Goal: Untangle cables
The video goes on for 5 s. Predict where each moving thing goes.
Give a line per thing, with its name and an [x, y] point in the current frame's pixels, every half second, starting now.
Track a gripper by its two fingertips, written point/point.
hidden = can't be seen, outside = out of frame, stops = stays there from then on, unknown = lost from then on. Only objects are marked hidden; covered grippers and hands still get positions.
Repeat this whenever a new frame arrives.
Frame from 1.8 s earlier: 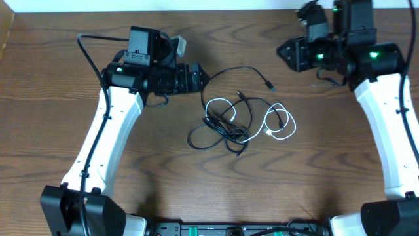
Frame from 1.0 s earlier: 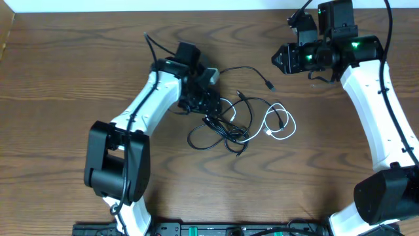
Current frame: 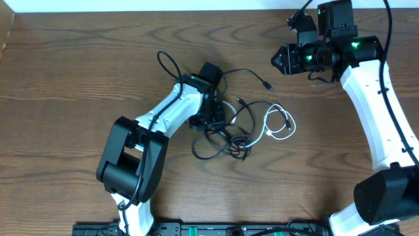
black cable bundle: [232, 123] [231, 99] [229, 90] [225, 93] [216, 81] [197, 67] [176, 59] [170, 56] [175, 54] [180, 52] [189, 47]
white cable: [264, 123] [259, 103] [254, 94] [250, 98] [240, 87] [250, 71] [259, 68] [247, 67] [230, 66] [213, 64] [211, 64]
robot's left gripper: [211, 129]/[219, 127] [221, 102]/[222, 102] [219, 67]/[220, 67] [222, 67]/[223, 67] [196, 55]/[197, 55] [163, 42]/[164, 41] [140, 39]/[141, 38] [114, 45]/[115, 44] [147, 30]/[148, 29] [160, 19]/[161, 18] [164, 7]/[163, 6]
robot's right gripper: [273, 61]/[284, 59] [269, 59]/[280, 57] [244, 48]/[253, 43] [258, 60]/[258, 60] [328, 64]/[328, 64] [377, 83]/[377, 83] [388, 103]/[388, 103] [381, 106]/[381, 106] [322, 75]/[345, 78] [283, 50]/[302, 46] [228, 54]/[240, 39]

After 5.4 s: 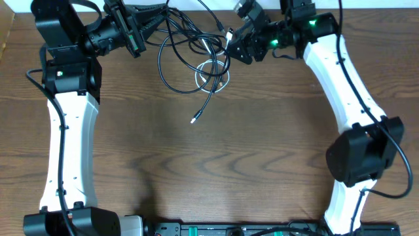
black cable bundle: [193, 51] [192, 52] [195, 51] [197, 50] [197, 54] [194, 66] [193, 77] [194, 82] [195, 88] [195, 92] [194, 92]
white cable: [213, 67] [213, 68] [216, 67] [219, 67] [219, 69] [214, 75] [210, 80] [210, 84] stops
robot's left gripper: [166, 10]/[166, 8] [167, 11]/[166, 9] [171, 12]/[170, 10] [171, 12]/[170, 10] [167, 10]/[167, 9] [164, 24]/[164, 22] [189, 53]/[190, 53] [189, 60]/[190, 60] stops
robot's right gripper: [224, 52]/[234, 39] [251, 39]/[263, 28] [217, 55]/[223, 44] [215, 49]/[215, 49] [274, 61]/[274, 61] [302, 70]/[302, 70] [252, 63]/[259, 61] [213, 66]/[221, 62] [198, 69]/[208, 66] [196, 76]/[205, 73] [208, 76]/[217, 73]

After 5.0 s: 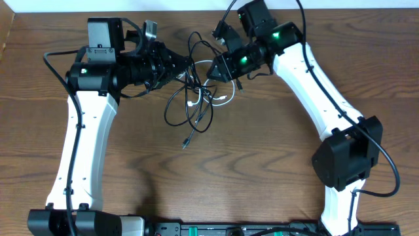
black cable bundle: [194, 92] [194, 92] [194, 90] [196, 86] [226, 84] [247, 91] [244, 96] [242, 96] [244, 96] [243, 94] [241, 94]
white cable: [210, 87] [210, 87] [210, 88] [210, 88] [222, 82] [240, 77] [245, 78] [245, 79] [248, 79] [250, 80] [250, 86]
robot's left gripper: [189, 63]/[189, 62] [191, 64]/[192, 64] [192, 62]/[192, 61] [195, 53]/[195, 52] [179, 47]/[179, 46] [176, 71]/[177, 70] [205, 72]/[207, 71] [223, 86]/[231, 79] [232, 96]/[241, 88] [229, 94]/[234, 91] [228, 98]/[229, 97]
robot's right gripper: [208, 76]/[217, 73] [196, 77]/[204, 71] [190, 76]/[199, 72] [190, 74]/[197, 72] [234, 72]/[235, 72] [258, 77]/[258, 77] [242, 79]/[242, 79] [248, 75]/[248, 75] [249, 74]/[249, 74] [249, 74]/[249, 74] [245, 70]/[247, 70]

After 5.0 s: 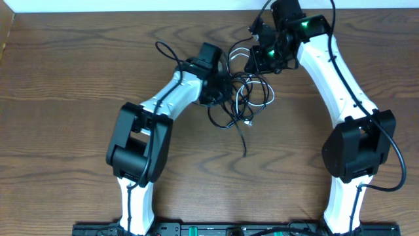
robot's left gripper: [228, 98]/[229, 97] [221, 90]/[222, 89] [224, 92]/[224, 91] [220, 96]/[220, 95] stops
robot's right gripper: [245, 70]/[247, 70] [233, 85]/[238, 86] [227, 94]/[232, 94] [228, 94]/[235, 94] [227, 100]/[234, 100] [230, 102]/[236, 101] [233, 100]/[236, 100] [235, 100]/[235, 100] [232, 85]/[232, 85] [243, 70]/[243, 70] [231, 95]/[238, 95]

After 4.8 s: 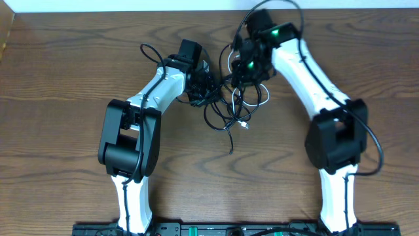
robot's left gripper: [221, 98]/[222, 98] [221, 98]/[222, 97] [221, 98]/[221, 98] [220, 98]/[220, 98] [219, 98]/[220, 97] [219, 85]/[220, 85] [219, 93]/[219, 93] [214, 96]/[215, 95] [214, 104]/[214, 104] [213, 105]/[214, 104] [210, 107]/[211, 107]
robot's right gripper: [233, 86]/[235, 86] [229, 101]/[237, 101] [231, 103]/[231, 103] [232, 74]/[232, 74] [248, 61]/[253, 62] [229, 90]/[234, 91] [226, 94]/[231, 94] [224, 100]/[229, 100] [226, 100]/[226, 100] [241, 54]/[241, 54] [241, 64]/[247, 63]

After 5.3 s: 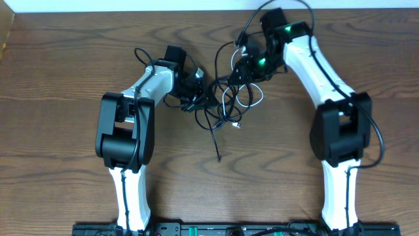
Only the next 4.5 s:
robot's right gripper: [230, 84]/[237, 83] [225, 97]/[231, 97] [224, 98]/[232, 98] [222, 102]/[229, 101] [223, 97]/[230, 96] [218, 96]/[226, 95] [218, 102]/[225, 100] [217, 105]/[217, 105] [232, 79]/[232, 79] [255, 49]/[256, 48]

